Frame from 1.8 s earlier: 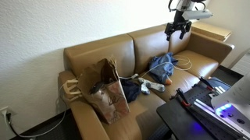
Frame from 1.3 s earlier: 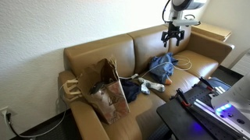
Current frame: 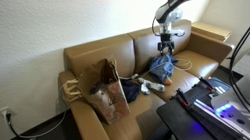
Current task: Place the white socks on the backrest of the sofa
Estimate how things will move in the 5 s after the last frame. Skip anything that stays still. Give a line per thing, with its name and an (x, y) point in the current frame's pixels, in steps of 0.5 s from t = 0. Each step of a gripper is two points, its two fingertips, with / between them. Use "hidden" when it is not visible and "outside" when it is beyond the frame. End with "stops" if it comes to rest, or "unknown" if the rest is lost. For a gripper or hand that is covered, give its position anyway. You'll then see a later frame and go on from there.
gripper: (171, 54)/(163, 55) (170, 63)/(162, 66) (171, 63)/(164, 66) (170, 64)/(163, 67) (165, 64)/(157, 67) (167, 65)/(158, 66) (162, 66)/(153, 66) (160, 68)/(150, 69) (162, 66)/(152, 66) (157, 63)/(147, 63) (153, 72)/(144, 73)

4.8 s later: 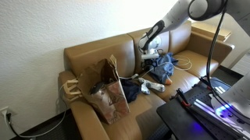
white and grey socks: (151, 86) (151, 86) (151, 86) (151, 86) (151, 86) (151, 86) (152, 86) (151, 84) (147, 78) (144, 71) (141, 67)
gripper: (154, 71)/(145, 72) (153, 72)/(144, 73) (152, 72)/(143, 73) (152, 73)/(143, 74) (148, 68)/(139, 69) (149, 82)/(141, 81) (152, 86)/(145, 85) (150, 87)/(147, 86) (151, 85)/(150, 85) (145, 71)/(143, 70) (143, 64)/(142, 63)

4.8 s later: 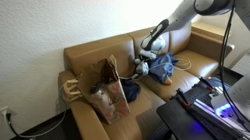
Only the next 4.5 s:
white and grey socks: (142, 68) (140, 65) (132, 47) (126, 41) (117, 31) (112, 31) (115, 34) (123, 30) (131, 36) (130, 37)
gripper: (143, 64)/(142, 64) (141, 61)/(139, 61) (129, 42)/(128, 41) (127, 37)/(126, 36) (115, 18)/(114, 16) (110, 34)/(110, 32) (111, 36)/(110, 33) (126, 33)/(121, 26) (138, 37)/(131, 30) (132, 32)/(127, 27)

